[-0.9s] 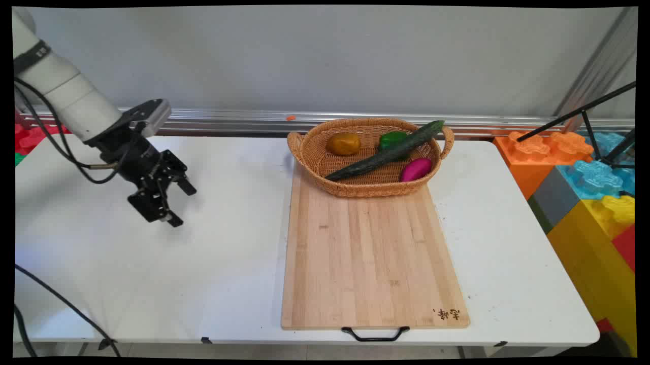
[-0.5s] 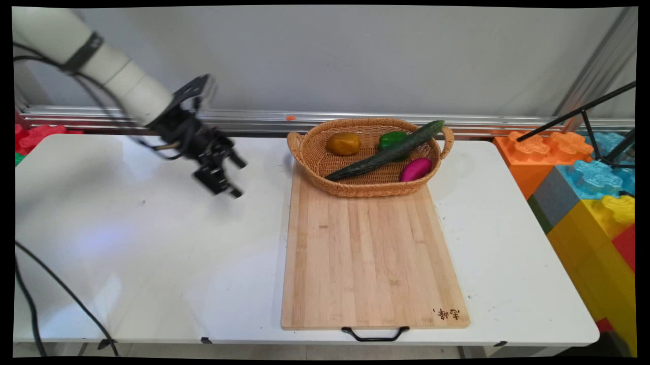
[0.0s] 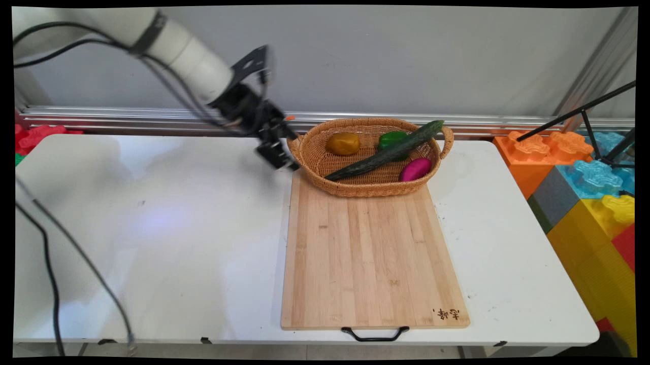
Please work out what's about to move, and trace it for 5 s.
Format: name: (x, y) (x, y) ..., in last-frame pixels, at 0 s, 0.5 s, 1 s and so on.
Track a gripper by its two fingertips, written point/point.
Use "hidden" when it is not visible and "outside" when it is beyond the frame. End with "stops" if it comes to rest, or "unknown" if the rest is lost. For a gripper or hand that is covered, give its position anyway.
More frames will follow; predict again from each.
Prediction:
yellow-brown potato: (343, 144) (343, 144) (343, 144) (343, 144) (343, 144) (343, 144) (344, 141) (345, 133) (353, 120) (375, 131) (403, 168)
black robot gripper: (296, 168)/(295, 138) (332, 138)/(326, 107) (338, 140)/(334, 110) (338, 148)/(338, 120) (338, 154)/(340, 126) (339, 156)/(342, 130) (342, 152)/(343, 132) (344, 144)/(345, 124) (351, 131)/(352, 111) (372, 139)/(373, 120) (399, 175)/(398, 153)

